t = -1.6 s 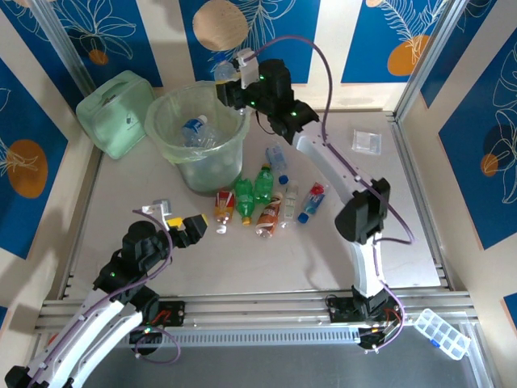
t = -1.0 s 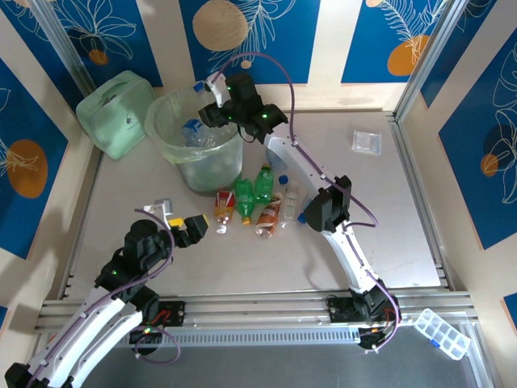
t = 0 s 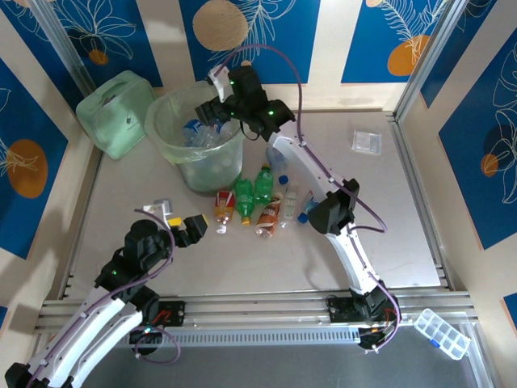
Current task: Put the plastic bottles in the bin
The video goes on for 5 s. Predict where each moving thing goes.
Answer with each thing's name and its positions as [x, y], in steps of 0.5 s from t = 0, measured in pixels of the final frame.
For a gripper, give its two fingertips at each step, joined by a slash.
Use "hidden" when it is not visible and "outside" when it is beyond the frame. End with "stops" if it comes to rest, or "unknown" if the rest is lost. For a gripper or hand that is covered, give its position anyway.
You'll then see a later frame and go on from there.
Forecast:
blue-capped bottle with red and blue label: [313, 202] [313, 202] [313, 202] [313, 202] [313, 202] [309, 203] [300, 204] [290, 209] [286, 211] [275, 213] [266, 214]
robot's left gripper: [181, 219]/[203, 215] [180, 218]/[202, 215] [181, 219]/[204, 216] [181, 219]/[204, 216] [181, 219]/[204, 216] [185, 219]/[207, 216] [215, 218]/[231, 221] [239, 218]/[256, 226] [264, 217]/[282, 228] [262, 210]/[280, 222] [267, 211]/[275, 216]
robot's right gripper: [202, 108]/[224, 94] [258, 112]/[279, 111] [304, 165]/[327, 176] [313, 172]/[337, 186] [313, 181]/[332, 193] [318, 180]/[331, 190] [301, 176]/[316, 184] [286, 182]/[302, 188] [285, 181]/[299, 187] [268, 187]/[282, 191] [263, 187]/[282, 192]

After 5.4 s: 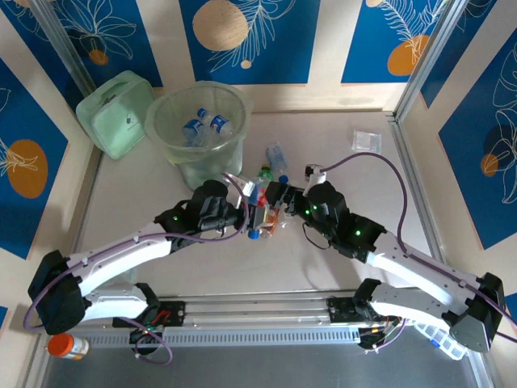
blue-capped bottle with red and blue label: [259, 207] [221, 143] [202, 111] [207, 121] [210, 121] stops
robot's left gripper: [255, 205]/[265, 210] [221, 149]/[234, 149] [195, 105]/[206, 99] [205, 123]/[215, 117] [203, 123]/[221, 112] [194, 120]/[217, 107] [168, 143]/[193, 129] [205, 186]/[231, 185] [214, 208]/[238, 210] [209, 200]/[233, 202] [209, 200]/[233, 202]
robot's right gripper: [271, 184]/[293, 189] [280, 184]/[303, 190] [276, 188]/[300, 193] [275, 188]/[299, 192] [275, 187]/[300, 191] [275, 188]/[300, 192] [268, 188]/[292, 188] [267, 188]/[287, 185] [278, 180]/[297, 182] [280, 197]/[301, 200] [284, 207]/[302, 211]

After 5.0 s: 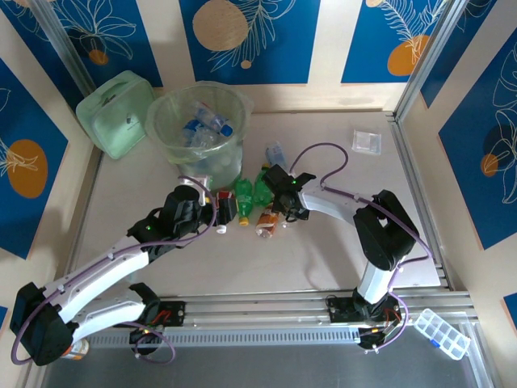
clear bottle with white cap: [289, 204] [289, 202] [256, 197] [237, 208] [232, 208] [224, 183] [206, 142] [186, 109] [188, 124] [190, 133] [190, 135]
robot's left gripper: [209, 200]/[233, 202] [208, 200]/[234, 202] [215, 198]/[235, 204] [224, 198]/[240, 204] [226, 196]/[233, 199] [223, 189]/[230, 192] [188, 114]/[199, 112] [167, 81]/[176, 75] [183, 114]/[192, 110] [186, 128]/[196, 122] [180, 125]/[198, 115]
robot's right gripper: [284, 207]/[302, 211] [286, 206]/[300, 209] [257, 213]/[269, 208] [241, 224]/[251, 215] [238, 228]/[248, 218] [234, 231]/[257, 209] [238, 228]/[262, 207] [238, 229]/[262, 207] [239, 226]/[265, 206] stops

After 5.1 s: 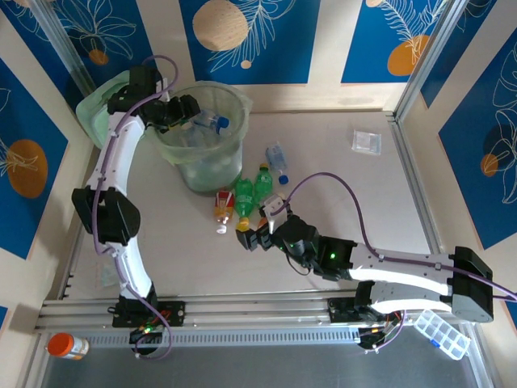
bottle with brown label: [270, 217] [270, 217] [270, 217] [270, 217] [270, 217] [264, 215] [240, 214] [231, 219] [224, 203] [218, 172] [213, 119]
robot's left gripper: [178, 122]/[196, 112] [176, 111]/[188, 107] [200, 167]/[211, 165] [195, 202]/[213, 199] [197, 201]/[215, 198] [198, 201]/[217, 199] [207, 195]/[224, 201] [219, 195]/[228, 202] [221, 197]/[225, 200] [202, 157]/[208, 158] [194, 79]/[203, 74]
robot's right gripper: [241, 223]/[267, 204] [244, 218]/[271, 200] [268, 200]/[293, 196] [273, 205]/[298, 212] [261, 220]/[281, 226] [268, 212]/[281, 217] [238, 227]/[251, 219] [224, 236]/[235, 224] [222, 239]/[241, 220] [235, 230]/[259, 210] [250, 215]/[276, 202]

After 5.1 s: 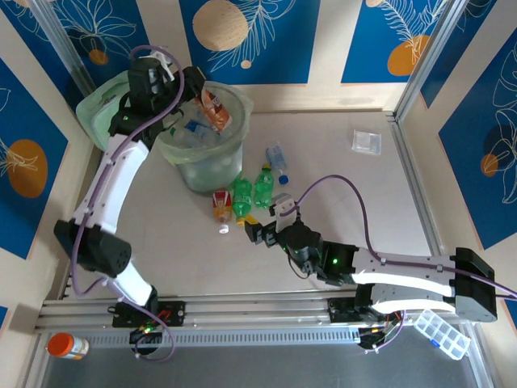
bottle with brown label: [212, 108] [217, 108] [223, 109] [224, 116] stops
bottle with red and gold label: [222, 210] [222, 210] [222, 210] [222, 210] [222, 210] [222, 210] [222, 210] [223, 210] [225, 211] [225, 213] [222, 193]
robot's left gripper: [191, 80]/[199, 75] [208, 89]/[213, 83] [212, 89]/[218, 84] [215, 92]/[221, 88] [213, 98]/[229, 90] [200, 106]/[217, 100] [203, 189]/[222, 186] [208, 205]/[234, 202] [210, 207]/[231, 205] [213, 209]/[227, 207] [217, 203]/[231, 204]
robot's right gripper: [251, 215]/[278, 202] [250, 216]/[276, 203] [250, 214]/[277, 201] [248, 215]/[274, 202] [247, 215]/[273, 202] [252, 208]/[278, 197] [258, 206]/[283, 198] [259, 206]/[283, 199] [261, 205]/[285, 198] [261, 205]/[286, 198] [258, 208]/[282, 199]

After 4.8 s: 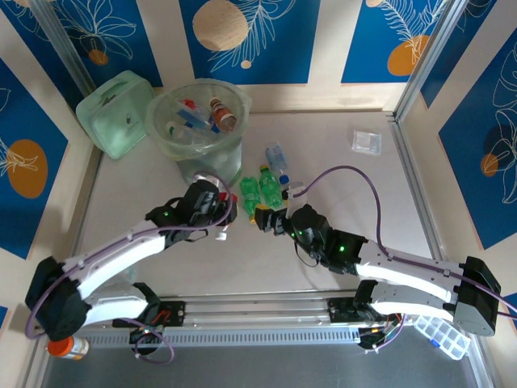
bottle with red and gold label: [225, 214] [219, 161] [213, 126] [209, 117] [209, 118] [209, 121] stops
robot's left gripper: [218, 207]/[232, 207] [214, 164]/[229, 164] [202, 112]/[215, 106] [202, 107]/[213, 101] [201, 107]/[218, 98] [194, 110]/[214, 100] [190, 109]/[205, 103] [194, 107]/[208, 103] [196, 107]/[214, 104] [196, 101]/[203, 100] [200, 97]/[205, 97]
robot's right gripper: [261, 205]/[285, 198] [256, 203]/[280, 194] [272, 211]/[295, 206] [259, 217]/[283, 208] [256, 216]/[280, 207] stops

